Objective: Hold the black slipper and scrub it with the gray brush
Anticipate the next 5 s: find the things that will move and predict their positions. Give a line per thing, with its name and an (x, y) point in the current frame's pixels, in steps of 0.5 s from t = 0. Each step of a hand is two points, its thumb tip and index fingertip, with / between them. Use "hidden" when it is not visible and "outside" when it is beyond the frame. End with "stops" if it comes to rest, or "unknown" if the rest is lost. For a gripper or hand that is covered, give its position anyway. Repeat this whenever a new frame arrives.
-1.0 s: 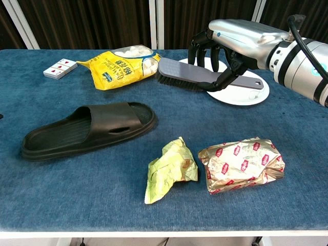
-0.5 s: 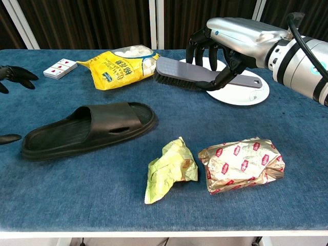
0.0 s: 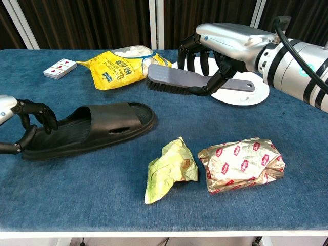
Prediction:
gray brush: (197, 82) (176, 92) (160, 103) (147, 108) (151, 87) (128, 93) (132, 100) (132, 89) (126, 89) (130, 106) (134, 101)
left robot hand: (35, 127)/(49, 133) (36, 133)/(50, 146) (35, 133)/(49, 147) (34, 131)/(48, 147) (32, 131)/(47, 147) (34, 131)/(47, 147) stops
right robot hand: (189, 90)/(181, 71) (168, 100)/(158, 81) (151, 113)/(142, 95) (138, 119)/(129, 99) (145, 96)/(138, 80) (125, 103)/(113, 85) (129, 108)/(116, 91) (130, 98)/(120, 81) (122, 98)/(112, 81) (128, 116)/(115, 99) (129, 109)/(118, 91)

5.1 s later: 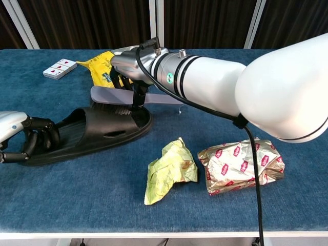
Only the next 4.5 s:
gray brush: (134, 99) (137, 82) (137, 89) (150, 105) (153, 94) (174, 75) (240, 84) (293, 117) (295, 124) (292, 122)
left robot hand: (35, 133)/(48, 149) (35, 133)/(48, 149) (36, 133)/(48, 149) (37, 133)/(48, 149) (36, 133)/(48, 149) (34, 128)/(46, 141) (27, 109)/(39, 110) outside (1, 101)/(9, 61) (3, 104)/(12, 65)
right robot hand: (130, 108)/(118, 90) (134, 92)/(125, 74) (133, 99)/(123, 80) (145, 112)/(133, 95) (148, 101)/(136, 84) (169, 83)/(159, 66) (234, 93)/(221, 74) (287, 125)/(273, 108) (289, 132)/(275, 116) (287, 128)/(270, 113)

